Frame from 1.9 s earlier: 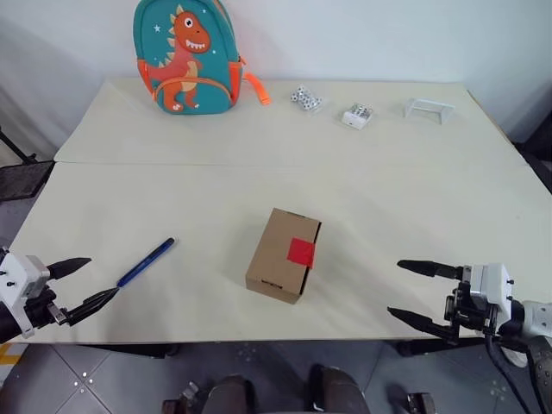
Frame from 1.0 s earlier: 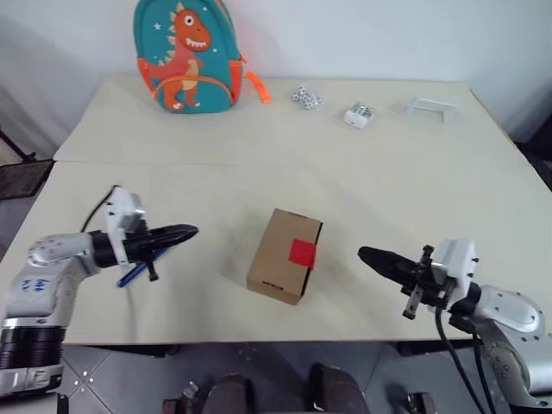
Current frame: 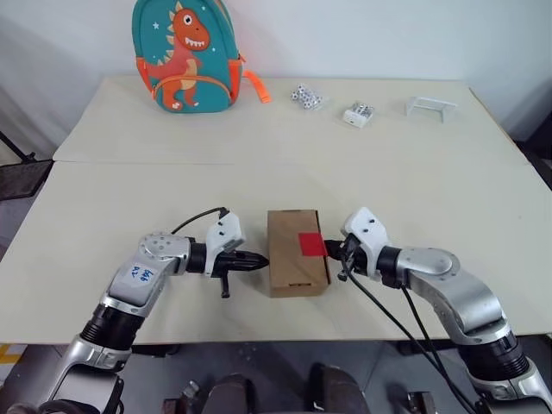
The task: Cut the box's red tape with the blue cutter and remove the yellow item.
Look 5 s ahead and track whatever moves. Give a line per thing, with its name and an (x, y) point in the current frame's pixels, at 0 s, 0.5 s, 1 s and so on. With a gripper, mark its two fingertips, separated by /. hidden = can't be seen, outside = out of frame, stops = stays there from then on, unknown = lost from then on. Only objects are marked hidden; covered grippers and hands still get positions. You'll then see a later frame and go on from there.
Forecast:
cardboard box with red tape: (298, 254) (294, 243) (290, 239) (290, 241) (289, 241) (289, 241) (287, 241) (285, 241) (287, 241) (292, 241) (294, 241)
blue cutter: hidden (139, 267) (137, 267) hidden (136, 267) (136, 267) (134, 269) (134, 270) (145, 274) (168, 282) (222, 289)
left gripper: (269, 260)/(268, 263) (275, 264)/(274, 267) (276, 267)/(275, 269) (232, 263)/(235, 267) (85, 266)/(108, 275) (11, 285)/(38, 302) (65, 276)/(90, 301) (116, 262)/(139, 285) (134, 269)/(147, 283) (160, 279)/(163, 290) (216, 285)/(215, 295)
right gripper: (321, 245)/(321, 248) (315, 227)/(315, 231) (308, 219)/(308, 222) (314, 208)/(312, 216) (357, 195)/(345, 226) (367, 214)/(360, 271) (357, 232)/(357, 297) (355, 229)/(353, 291) (359, 225)/(353, 283) (366, 220)/(358, 275) (368, 234)/(358, 271)

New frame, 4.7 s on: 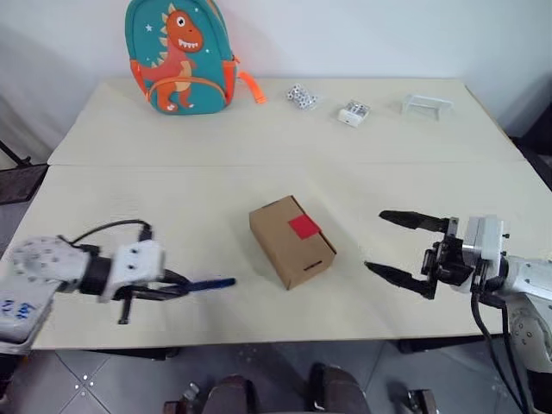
blue cutter: (196, 286) (239, 290) (282, 294) (299, 296) (299, 299) (298, 299) (298, 299) (297, 299) (297, 299) (290, 300) (278, 300)
left gripper: (190, 282)/(189, 292) (233, 287)/(233, 296) (277, 293)/(277, 300) (294, 295)/(294, 302) (292, 298)/(292, 305) (291, 298)/(291, 305) (291, 298)/(291, 305) (290, 298)/(290, 305) (290, 298)/(290, 305) (282, 297)/(282, 305) (270, 295)/(268, 304)
right gripper: (379, 214)/(364, 263) (362, 247)/(353, 277) (345, 280)/(342, 291) (330, 294)/(330, 298) (314, 296)/(314, 301) (304, 302)/(304, 309) (313, 299)/(313, 303) (303, 299)/(303, 302) (293, 298)/(293, 302) (307, 303)/(307, 307) (336, 310)/(336, 316)

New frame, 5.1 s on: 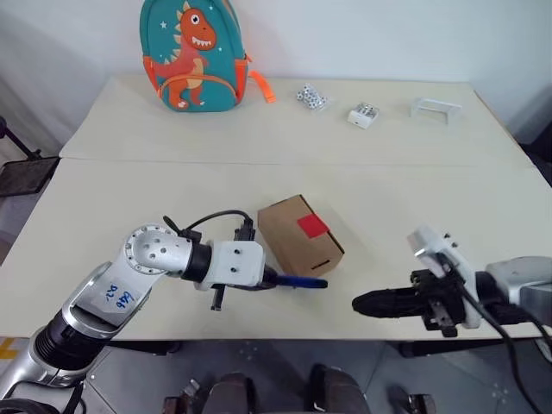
blue cutter: (288, 280) (301, 273) (314, 265) (322, 260) (321, 259) (317, 258) (311, 254) (323, 237) (351, 219) (355, 220) (341, 211)
left gripper: (279, 275)/(276, 285) (291, 267)/(288, 276) (303, 258)/(299, 267) (310, 252)/(306, 261) (310, 251)/(306, 261) (307, 251)/(303, 262) (297, 243)/(294, 261) (269, 220)/(271, 249) (236, 200)/(243, 228) (276, 217)/(276, 222) (297, 223)/(296, 226)
right gripper: (352, 302)/(353, 306) (335, 284)/(336, 288) (318, 266)/(319, 270) (307, 258)/(308, 263) (306, 261)/(306, 265) (303, 258)/(303, 263) (303, 255)/(303, 260) (324, 241)/(324, 245) (356, 225)/(356, 230) (357, 226)/(357, 230) (339, 216)/(339, 220)

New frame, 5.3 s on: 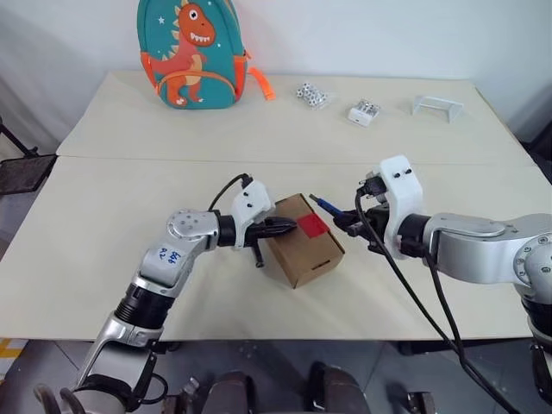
blue cutter: (338, 214) (335, 218) (333, 219) (332, 220) (333, 223) (339, 230) (349, 241) (360, 257) (373, 226) (447, 222) (451, 236)
left gripper: (298, 223)/(297, 226) (295, 224)/(294, 227) (292, 224)/(291, 227) (290, 224)/(289, 227) (292, 225)/(291, 228) (294, 226)/(294, 229) (298, 228)/(297, 231) (304, 232)/(304, 235) stops
right gripper: (334, 217)/(333, 222) (331, 221)/(330, 225) (330, 222)/(329, 226) (329, 223)/(329, 227) (331, 226)/(330, 231) (336, 234)/(335, 238) (347, 246)/(346, 249) (355, 260)/(354, 264) (376, 230)/(376, 235) (447, 226)/(444, 230) (450, 236)/(446, 240)

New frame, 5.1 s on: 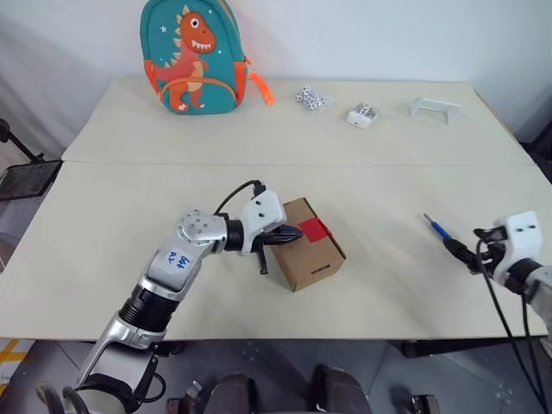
cardboard box with red tape: (303, 244) (302, 244) (300, 244) (297, 248) (294, 252) stops
left gripper: (303, 232)/(302, 235) (283, 240)/(282, 243) (260, 249)/(259, 252) (266, 248)/(265, 251) (270, 244)/(270, 247) (282, 236)/(281, 240) (288, 238)/(287, 241) (289, 239)/(288, 242) (290, 240)/(289, 242) (291, 240)/(290, 243) (294, 241)/(294, 244)
right gripper: (447, 239)/(443, 242) (420, 229)/(400, 237) (337, 232)/(337, 235) (328, 252)/(328, 255) (325, 266)/(325, 269) (332, 249)/(332, 252) (329, 246)/(329, 249) (325, 243)/(325, 245) (320, 247)/(320, 250) stops

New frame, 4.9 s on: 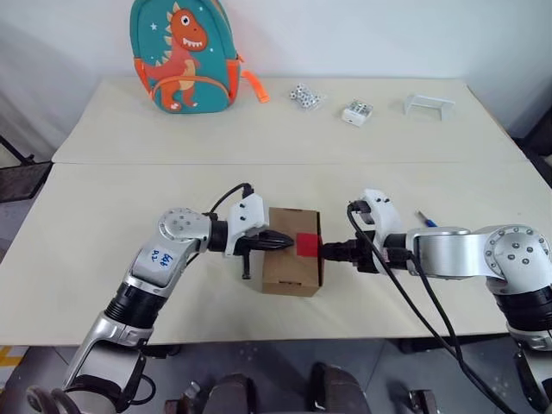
cardboard box with red tape: (292, 252) (302, 253) (302, 253) (302, 253) (300, 253) (296, 253) (292, 253) (291, 253) (294, 253) (317, 245) (335, 226)
blue cutter: (446, 239) (455, 243) (453, 243) (452, 242) (449, 241) (443, 238) (436, 235) (436, 235) (437, 238) (447, 241) (447, 241)
left gripper: (294, 241)/(293, 243) (296, 242)/(295, 245) (294, 242)/(293, 245) (292, 242)/(292, 245) (289, 244)/(288, 246) (286, 244)/(285, 247) (283, 245)/(282, 248) (283, 245)/(282, 248) (285, 247)/(284, 249) (295, 242)/(294, 245) (304, 233)/(304, 235)
right gripper: (318, 249)/(318, 252) (331, 254)/(331, 256) (346, 253)/(346, 256) (347, 251)/(348, 254) (337, 251)/(337, 254) (328, 248)/(328, 251) (318, 248)/(318, 251) (314, 253)/(314, 255) (316, 257)/(316, 260) (337, 246)/(337, 248) (360, 220)/(361, 223)

